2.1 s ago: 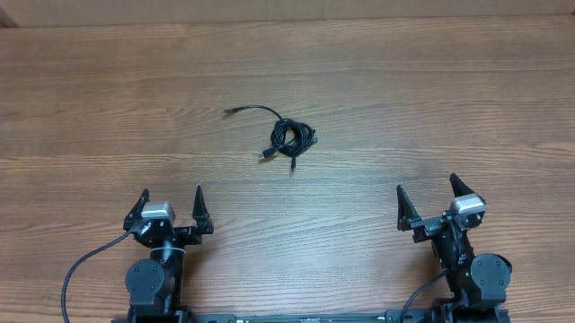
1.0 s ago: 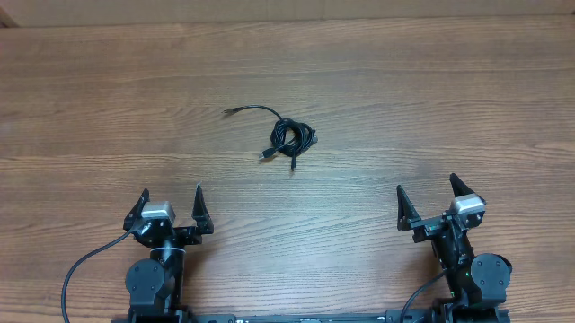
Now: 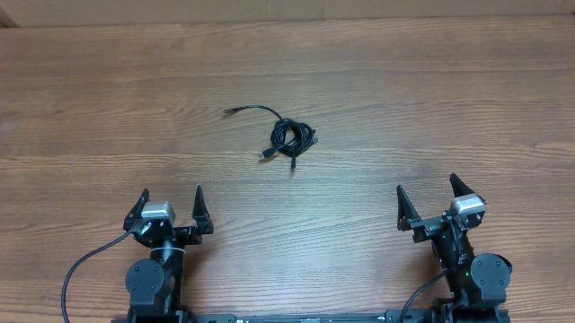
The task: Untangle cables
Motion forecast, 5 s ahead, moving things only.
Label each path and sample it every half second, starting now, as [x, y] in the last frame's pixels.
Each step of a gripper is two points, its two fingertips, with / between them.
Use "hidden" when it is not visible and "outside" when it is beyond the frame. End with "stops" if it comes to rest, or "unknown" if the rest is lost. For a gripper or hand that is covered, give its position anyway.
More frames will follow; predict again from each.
robot's left gripper: [150, 191]/[198, 188] [150, 191]/[198, 188] [156, 190]/[203, 189] [162, 198]/[209, 198] [168, 191]/[214, 192] [188, 178]/[231, 180] [228, 158]/[269, 173] [230, 155]/[272, 169] [241, 145]/[282, 151] [242, 136]/[283, 138] [249, 127]/[288, 127]

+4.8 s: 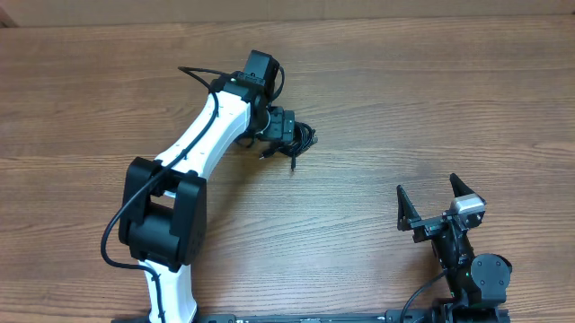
tangled black cable bundle: [287, 135] [287, 135] [285, 137] [283, 138] [281, 139] [278, 138] [278, 131] [277, 124] [280, 124] [301, 138] [310, 146]
robot's left gripper: [249, 133]/[288, 133] [248, 131]/[286, 132] [248, 133]/[285, 134] [250, 139]/[282, 140] [262, 141]/[275, 141] [266, 144]/[270, 144] [266, 134]/[269, 134] [259, 118]/[263, 118] [265, 114]/[268, 116] [296, 125]/[298, 128] [306, 135]/[308, 137]
robot's right gripper: [402, 186]/[449, 175] [402, 186]/[449, 175] [402, 186]/[449, 175] [402, 186]/[449, 175] [402, 186]/[449, 175] [402, 186]/[449, 175] [402, 186]/[449, 175] [402, 186]/[449, 175] [402, 186]/[449, 175] [402, 186]/[449, 175] [396, 189]/[431, 175]

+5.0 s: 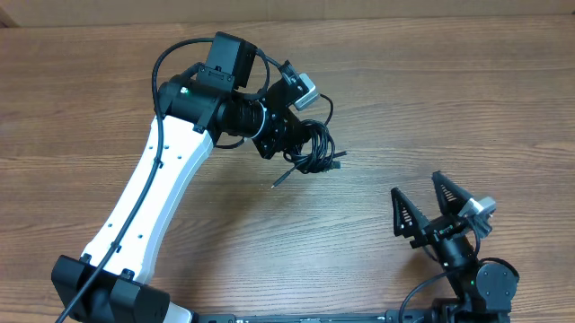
tangled black cable bundle: [310, 146] [303, 130] [296, 114] [317, 115] [332, 134] [341, 139] [365, 137] [376, 145] [379, 149] [381, 155] [383, 160]
robot's left gripper: [306, 135]/[308, 137] [304, 124]/[306, 127] [281, 109]/[284, 110] [302, 114]/[306, 115] [311, 143]/[314, 141] [318, 146]/[322, 144] [342, 141]/[346, 139] [352, 149]/[355, 148] [355, 158]/[358, 157] [359, 163]/[362, 163] [373, 170]/[374, 170]
robot's right gripper: [396, 189]/[431, 175] [409, 190]/[445, 177] [385, 170]/[411, 161] [371, 175]/[387, 158] [371, 176]/[391, 163] [374, 172]/[399, 164] [373, 174]/[397, 165] [372, 175]/[396, 165] [374, 175]/[401, 168] [376, 177]/[404, 170] [389, 169]/[424, 171]

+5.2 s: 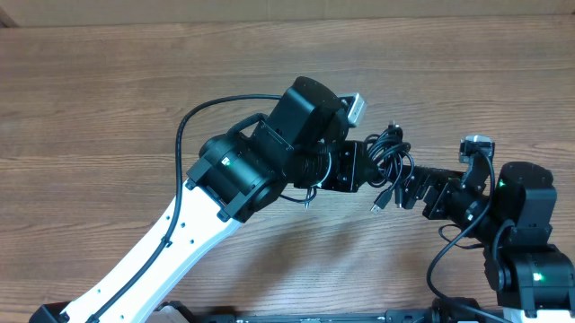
tangled black cable bundle: [385, 161] [393, 163] [395, 165] [378, 150] [361, 130] [379, 137] [386, 144] [374, 139] [367, 130] [380, 144] [378, 146]
robot's left gripper: [375, 172]/[376, 172] [384, 178]/[384, 178] [388, 184]/[388, 184] [365, 165]/[365, 165] [338, 138]/[338, 138] [371, 149]/[372, 149] [381, 163]/[381, 164] [353, 148]/[354, 148] [352, 146]/[352, 146] [368, 164]/[368, 164] [370, 162]/[370, 162]
robot's right gripper: [391, 167]/[426, 171] [395, 160]/[432, 163] [400, 147]/[438, 149] [394, 156]/[431, 159] [380, 167]/[411, 162] [378, 169]/[410, 158] [385, 163]/[422, 157] [384, 166]/[419, 163] [380, 159]/[413, 151] [393, 152]/[431, 151] [389, 154]/[427, 159]

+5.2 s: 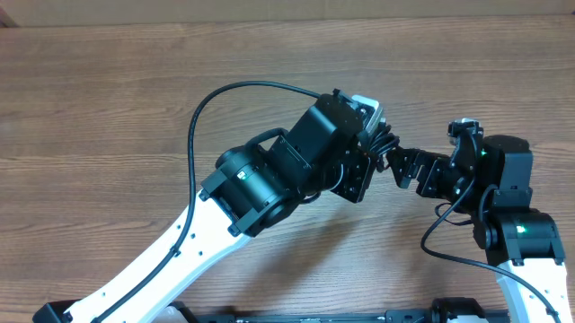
tangled black cable bundle: [377, 146] [357, 146] [337, 145] [346, 145] [362, 144] [378, 144] [382, 152] [386, 160] [387, 163] [380, 160] [374, 158]
robot's left gripper: [369, 160]/[369, 160] [346, 156]/[346, 156] [325, 156]/[325, 156] [320, 149]/[320, 149] [334, 133]/[334, 133] [365, 149]/[365, 149] [377, 161]/[377, 161] [383, 189]/[383, 189] [382, 197]/[382, 197] [378, 202]/[378, 203] [358, 198]/[358, 198]
robot's right gripper: [393, 155]/[431, 161] [401, 157]/[443, 166] [408, 158]/[452, 168] [407, 160]/[449, 170] [369, 172]/[399, 162] [365, 168]/[392, 153] [366, 164]/[393, 148] [369, 155]/[399, 140] [369, 152]/[399, 138] [368, 149]/[396, 131] [367, 148]/[392, 126]

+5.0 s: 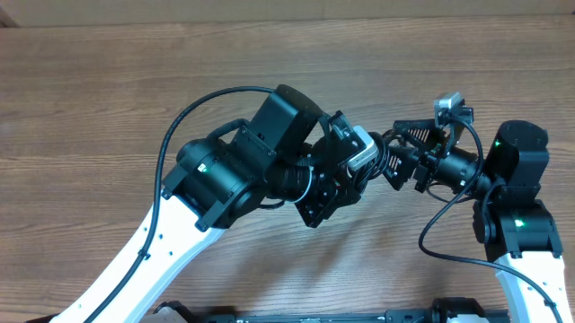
tangled black cable bundle: [374, 158] [367, 141] [368, 125] [379, 132] [380, 138] [376, 144] [373, 151] [370, 161] stops
robot's left gripper: [358, 198]/[358, 198] [343, 170]/[343, 170] [349, 149]/[350, 150] [364, 161]/[364, 161] [378, 161]/[378, 161] [386, 152]/[386, 152] [390, 143]/[390, 143] [395, 138]/[395, 138] [398, 137]/[398, 137] [385, 128]/[386, 128] [362, 144]/[363, 145]
robot's right gripper: [367, 148]/[392, 126] [366, 158]/[391, 144] [365, 161]/[387, 151] [366, 155]/[389, 143] [367, 153]/[390, 142] [366, 153]/[388, 146] [364, 159]/[384, 149] [361, 166]/[377, 151] [363, 165]/[373, 153] [367, 159]/[369, 158] [370, 154]/[372, 152]

